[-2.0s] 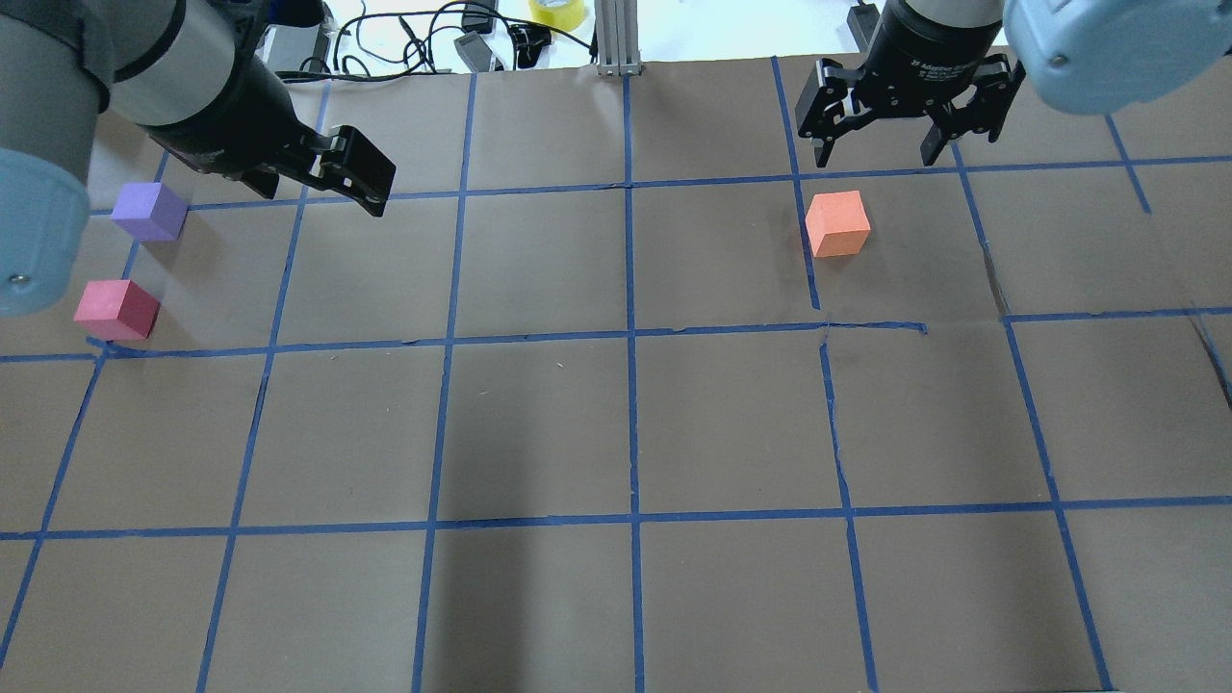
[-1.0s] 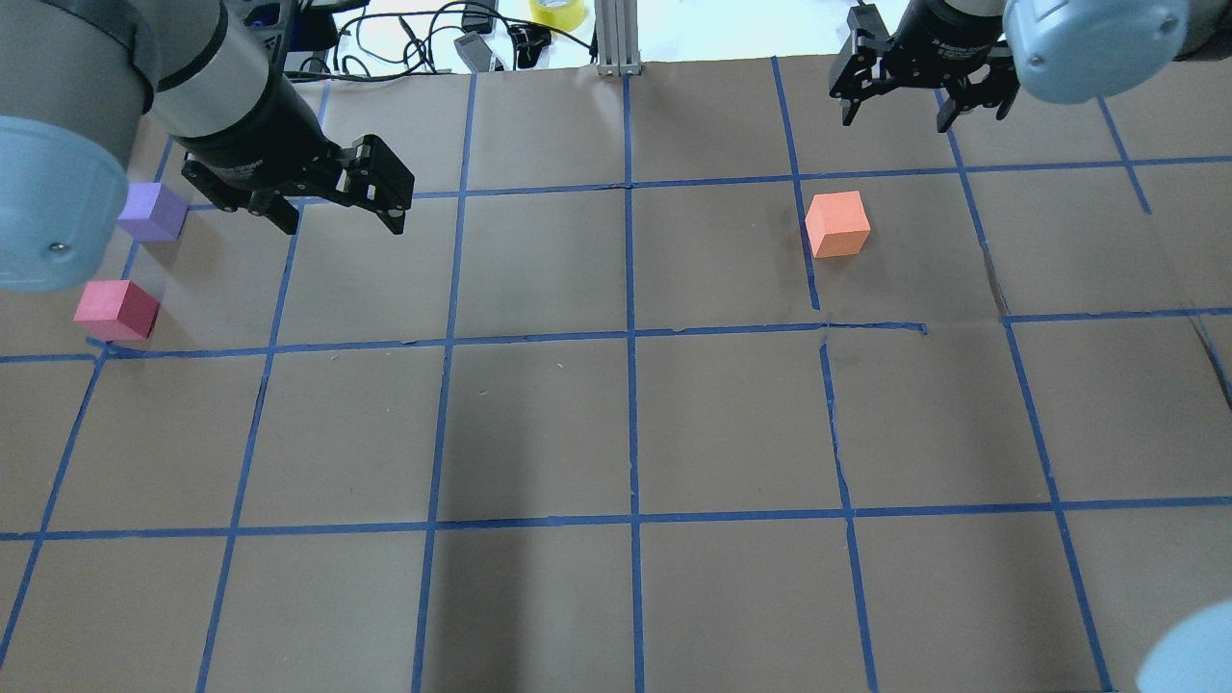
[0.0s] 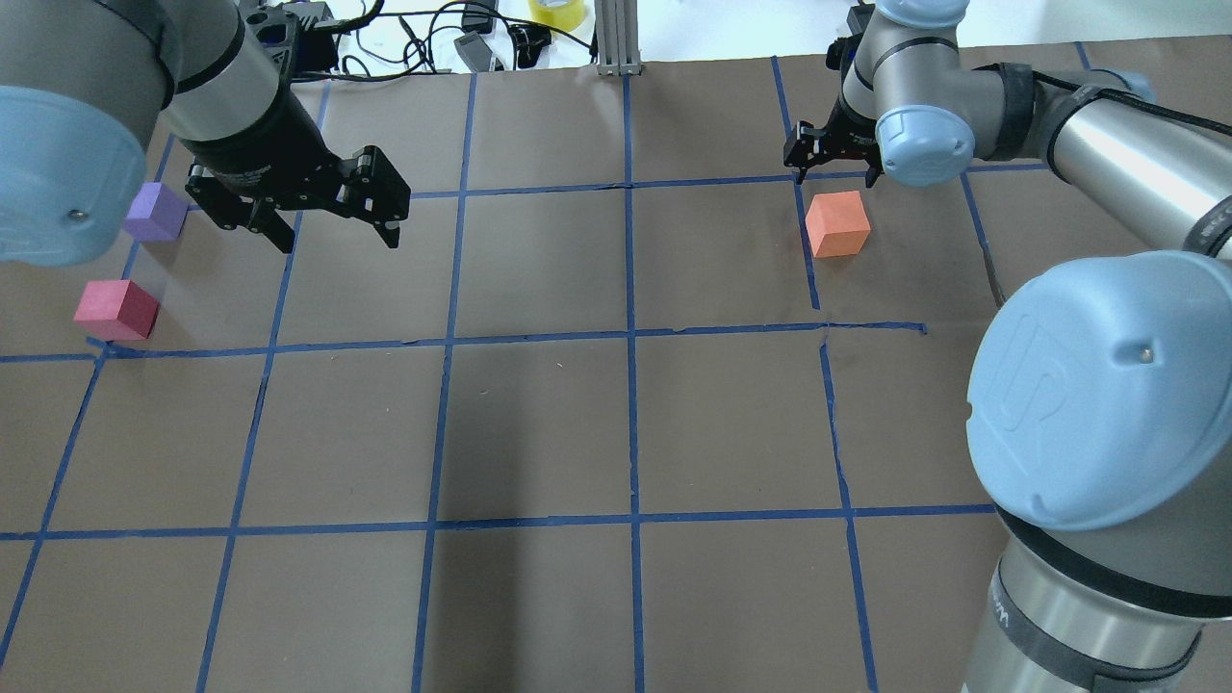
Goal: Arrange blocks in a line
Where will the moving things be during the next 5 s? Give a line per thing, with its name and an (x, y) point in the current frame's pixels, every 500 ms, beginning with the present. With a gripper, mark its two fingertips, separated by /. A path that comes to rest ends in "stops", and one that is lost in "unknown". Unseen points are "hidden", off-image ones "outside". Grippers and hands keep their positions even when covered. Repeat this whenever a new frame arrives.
orange block: (837, 223) (838, 224) (839, 225) (820, 212) (742, 168) (660, 198) (623, 229) (608, 244) (609, 249) stops
robot's left gripper: (297, 246)/(393, 241) (300, 255)/(394, 249) (300, 256)/(395, 250) (300, 256)/(395, 251) (299, 255)/(394, 250) (299, 256)/(394, 250) (299, 259)/(394, 253) (302, 268)/(397, 262) (332, 259)/(420, 252) (361, 214)/(442, 206) (380, 202)/(457, 192)
robot's right gripper: (805, 176)/(869, 179) (803, 197)/(867, 198) (811, 223)/(869, 216) (816, 211)/(854, 206) (721, 163)/(761, 161) (632, 199)/(672, 200) (599, 230)/(637, 233) (595, 246)/(634, 245) (595, 251)/(634, 248) (591, 260)/(632, 258) (583, 236)/(649, 233)

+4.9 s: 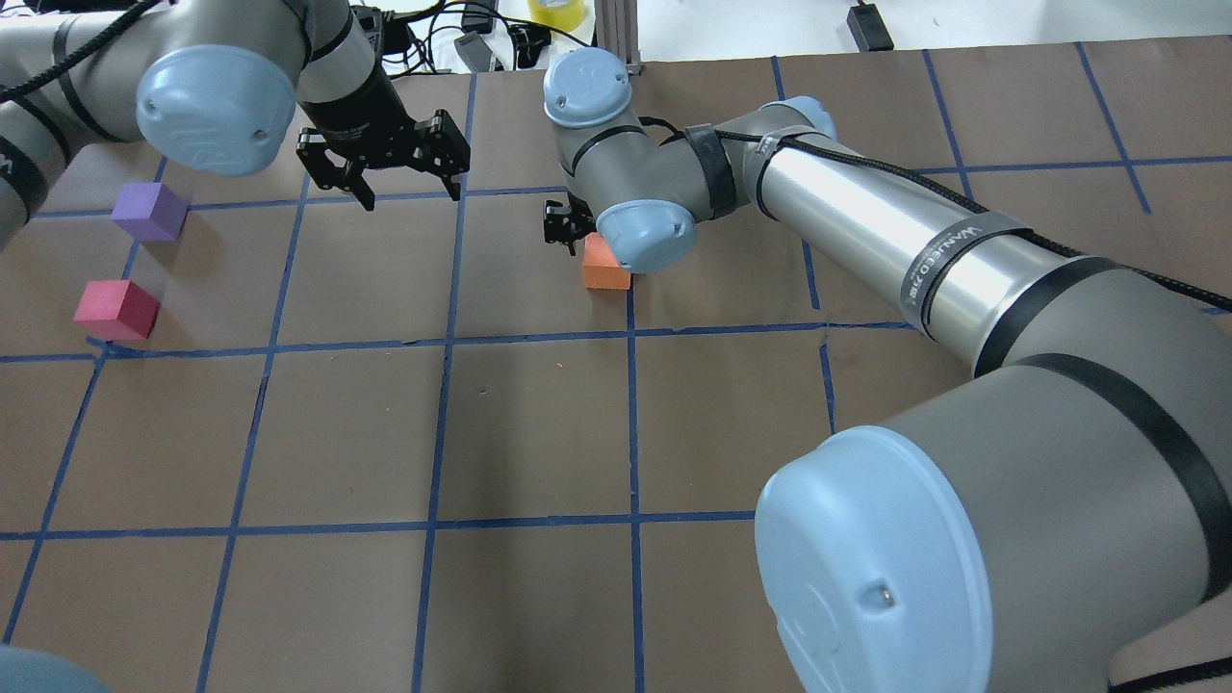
orange block: (606, 258) (606, 258) (606, 258) (606, 258) (606, 258) (606, 258) (559, 245) (509, 231) (340, 208) (160, 187) (87, 191)
robot's left gripper: (376, 204)/(454, 194) (432, 199)/(507, 191) (545, 231)/(618, 225) (578, 243)/(645, 236) (581, 236)/(646, 233) (575, 248)/(639, 247) (582, 259)/(632, 259) (535, 236)/(570, 233) (336, 211)/(370, 208) (143, 181)/(179, 184) (72, 185)/(110, 188)
robot's right gripper: (582, 246)/(646, 243) (674, 176)/(747, 179) (819, 135)/(902, 136) (864, 124)/(962, 124) (833, 140)/(933, 138) (795, 157)/(893, 161) stops

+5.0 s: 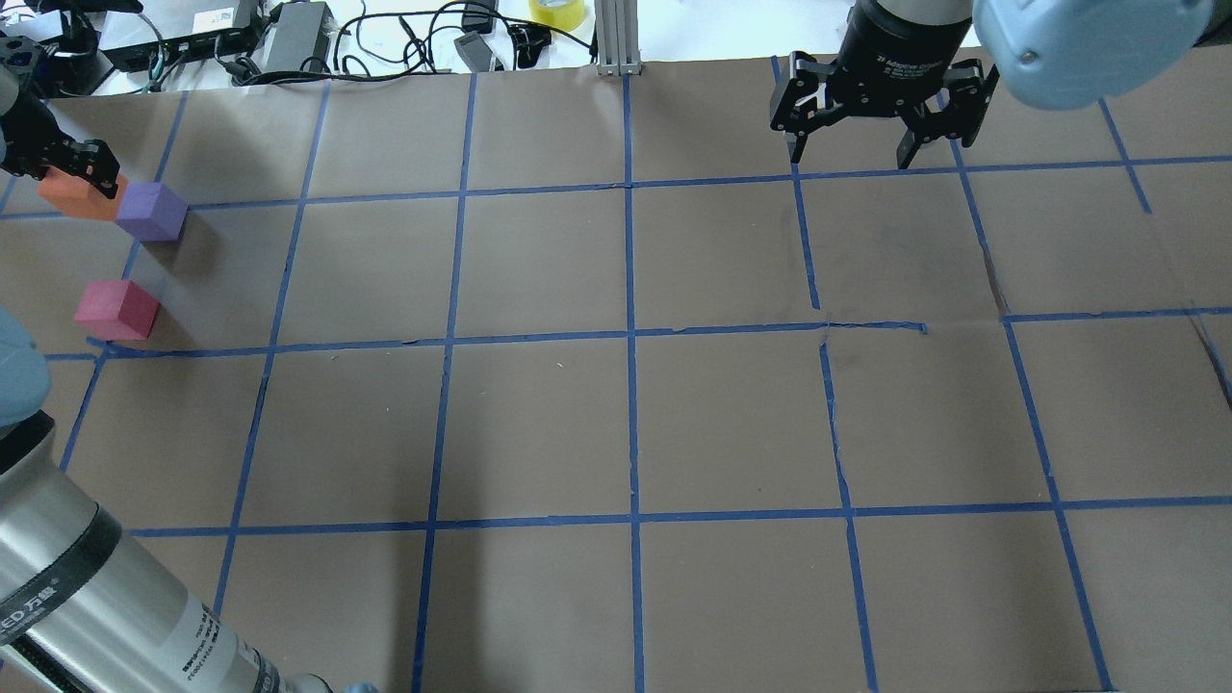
orange block: (83, 193) (90, 225) (96, 237) (104, 242) (116, 248) (125, 251) (133, 253) stops
robot's left gripper: (70, 189)/(109, 191) (76, 227)/(114, 223) (83, 238)/(121, 234) (92, 244)/(129, 241) (104, 250)/(140, 249) (113, 257)/(149, 255) (123, 257)/(158, 256) stops

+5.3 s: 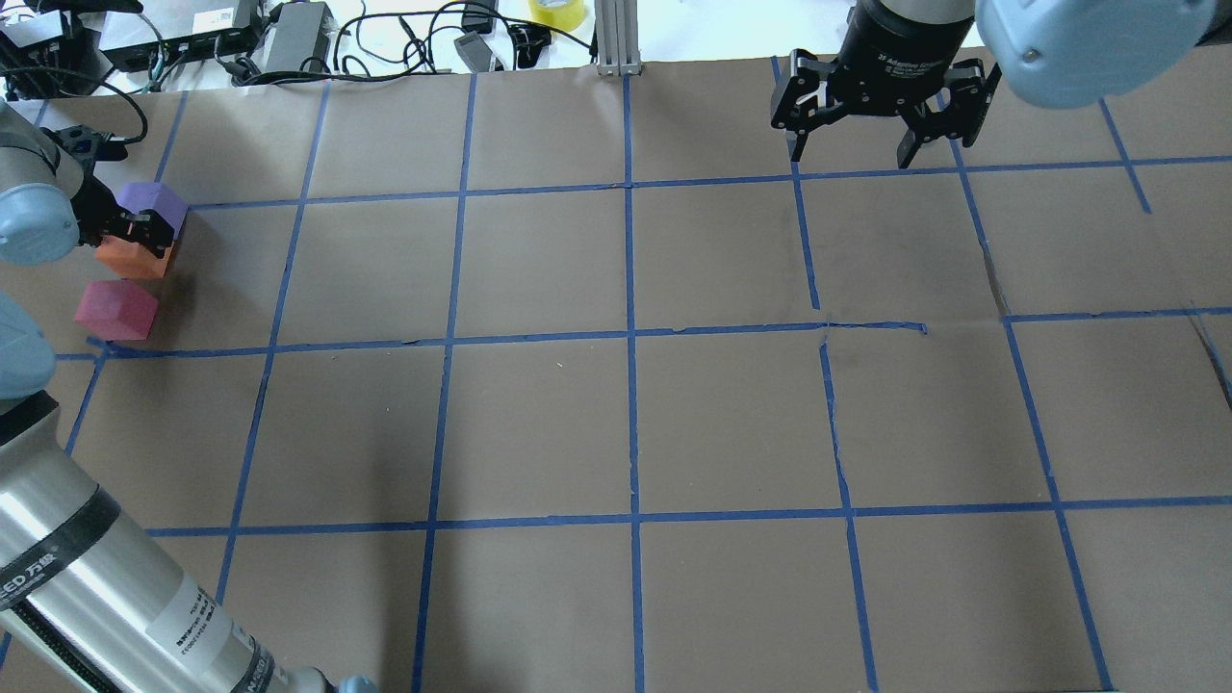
robot's left gripper: (126, 253)/(163, 253) (107, 247)/(169, 247) (99, 244)/(161, 245) (50, 220)/(119, 221) (43, 207)/(118, 209) (131, 192)/(216, 187) (229, 187)/(323, 173) (327, 197)/(424, 186) (346, 216)/(444, 204) (246, 268)/(360, 264) (290, 177)/(388, 170)
robot's right gripper: (800, 154)/(898, 160) (800, 153)/(898, 160) (800, 154)/(898, 161) (800, 154)/(898, 160) (800, 154)/(898, 160) (800, 154)/(898, 160) (800, 154)/(898, 160) (800, 154)/(898, 160) (809, 149)/(907, 154) (835, 145)/(937, 149) (836, 144)/(938, 148)

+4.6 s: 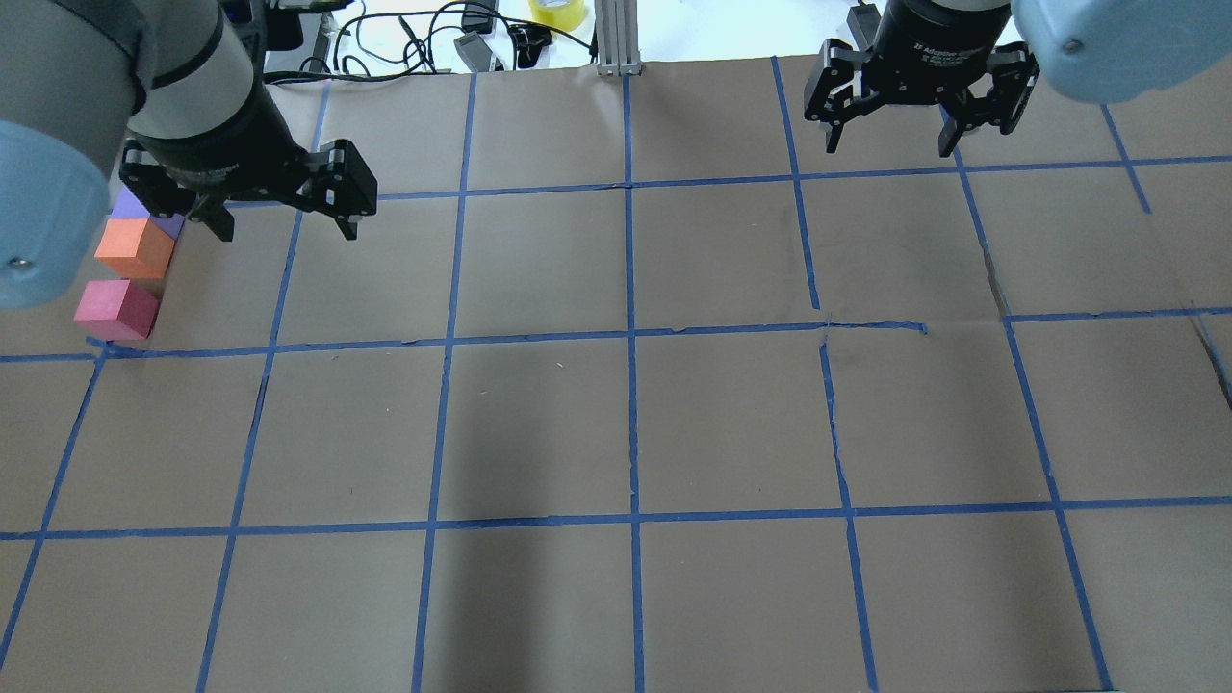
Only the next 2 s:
robot's left gripper: (241, 235)/(353, 232) (303, 176)/(398, 169) (318, 163)/(408, 151) stops

